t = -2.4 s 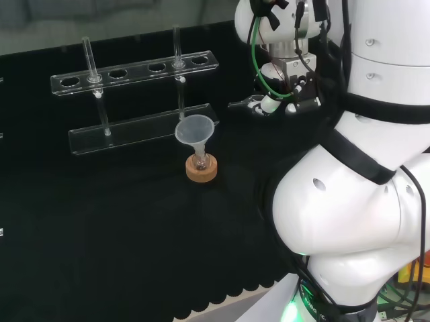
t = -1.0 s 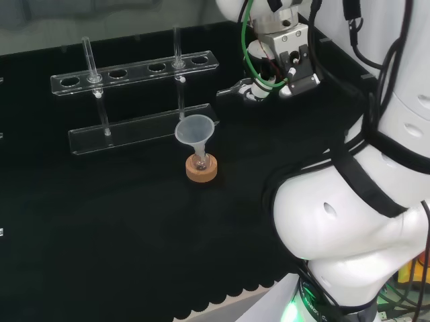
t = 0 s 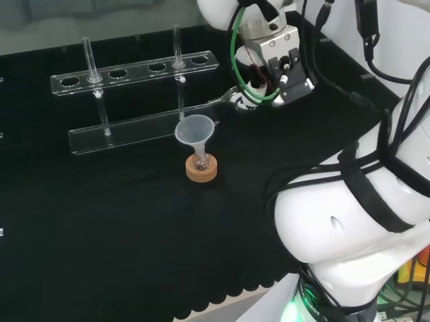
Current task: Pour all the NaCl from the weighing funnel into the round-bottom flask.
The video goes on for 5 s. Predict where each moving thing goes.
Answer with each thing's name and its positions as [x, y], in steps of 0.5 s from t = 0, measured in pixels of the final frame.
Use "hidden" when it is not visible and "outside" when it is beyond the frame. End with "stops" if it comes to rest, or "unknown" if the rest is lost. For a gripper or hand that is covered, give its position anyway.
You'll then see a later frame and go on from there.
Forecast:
glass weighing funnel: [228, 97] [225, 104] [224, 108] [223, 109] [223, 109] [223, 108] [223, 108] [223, 108] [223, 107] stops
robot's hand: [244, 102] [239, 109] [240, 110] [240, 109] [239, 108] [240, 106] [239, 105] [238, 106] [239, 105] [237, 104] [234, 103]

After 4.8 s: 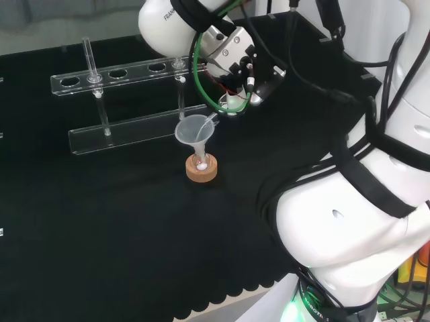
glass weighing funnel: [221, 107] [220, 107] [220, 107] [220, 106] [220, 105] [219, 104] [217, 103] [215, 103] [214, 103] stops
robot's hand: [236, 104] [236, 103] [236, 103] [233, 103] [235, 102] [234, 101] [233, 99] [231, 98] stops

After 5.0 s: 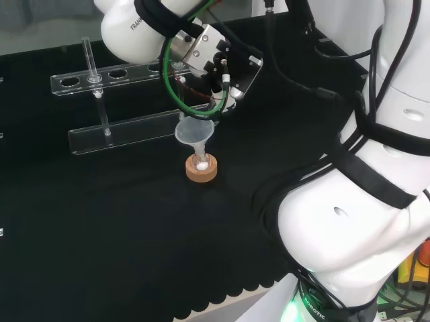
glass weighing funnel: [212, 105] [210, 91] [211, 96] [211, 102] [212, 106] [211, 105] [211, 105] hidden hidden hidden hidden
robot's hand: [229, 97] [228, 83] [230, 83] [235, 94] [227, 95] [228, 94] [227, 93] stops

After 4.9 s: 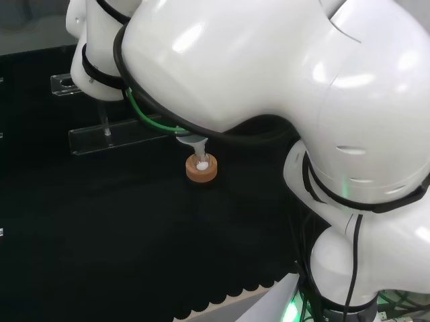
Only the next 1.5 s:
robot's hand: [224, 92] [227, 91] [230, 89] [234, 88]

